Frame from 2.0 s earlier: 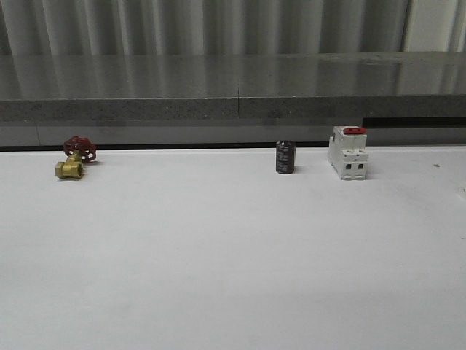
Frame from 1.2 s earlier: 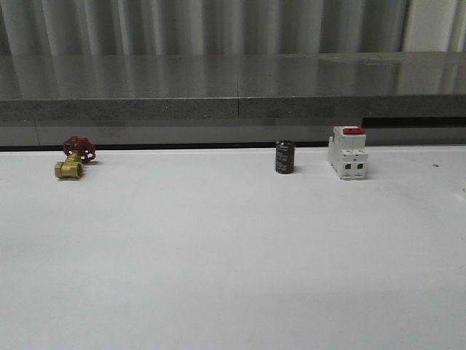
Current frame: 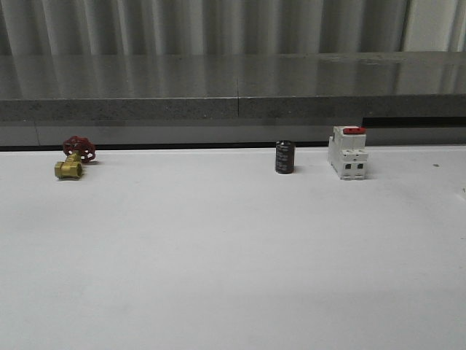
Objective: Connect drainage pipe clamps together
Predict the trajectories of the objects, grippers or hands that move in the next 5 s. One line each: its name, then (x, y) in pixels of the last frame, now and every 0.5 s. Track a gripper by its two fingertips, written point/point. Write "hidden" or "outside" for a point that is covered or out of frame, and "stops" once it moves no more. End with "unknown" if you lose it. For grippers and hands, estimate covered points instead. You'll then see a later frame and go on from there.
white half-ring pipe clamp: hidden hidden hidden hidden hidden hidden hidden hidden (133, 181) (157, 203) (159, 211)
robot's left gripper: outside outside outside outside outside outside outside outside (55, 153)/(69, 152) (128, 205)/(141, 205) (130, 214)/(142, 213)

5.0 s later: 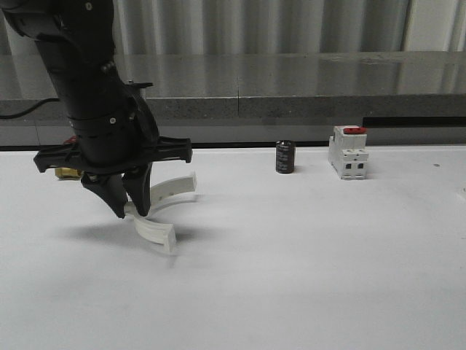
white half-ring pipe clamp: (159, 211) (162, 223) stops
robot's left gripper: (130, 214)/(142, 213) (133, 226)/(146, 225) (114, 225)/(157, 224) (52, 85)/(96, 85) outside outside outside outside stops

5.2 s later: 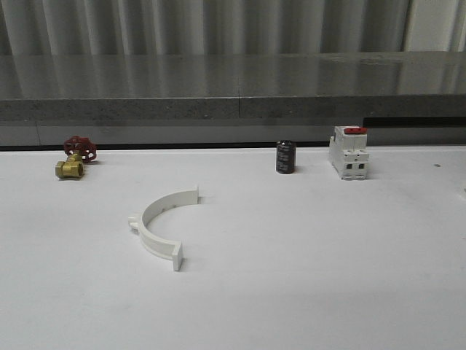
white half-ring pipe clamp: hidden hidden hidden (465, 195) (458, 181) (360, 159) (280, 163) (256, 179) (253, 182) (247, 195) (238, 210)
robot's right gripper: outside outside outside outside outside (381, 154)/(399, 158) (289, 173)/(306, 175) (275, 175)/(293, 176) (274, 179)/(291, 180) (262, 197)/(279, 200) (256, 224)/(274, 227)

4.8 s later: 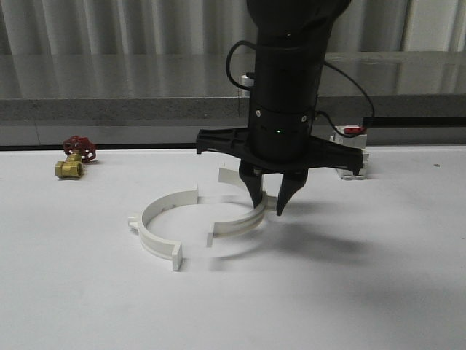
white half-ring pipe clamp: (242, 205) (230, 218) (225, 219) (221, 220) (217, 222) (218, 230) stops
robot's right gripper: (260, 208)/(277, 211) (249, 222)/(266, 225) (240, 222)/(257, 226) (239, 226)/(256, 230) (235, 228)/(252, 232) (231, 227)/(257, 234) (227, 223)/(260, 230) (305, 88)/(341, 88) outside outside outside

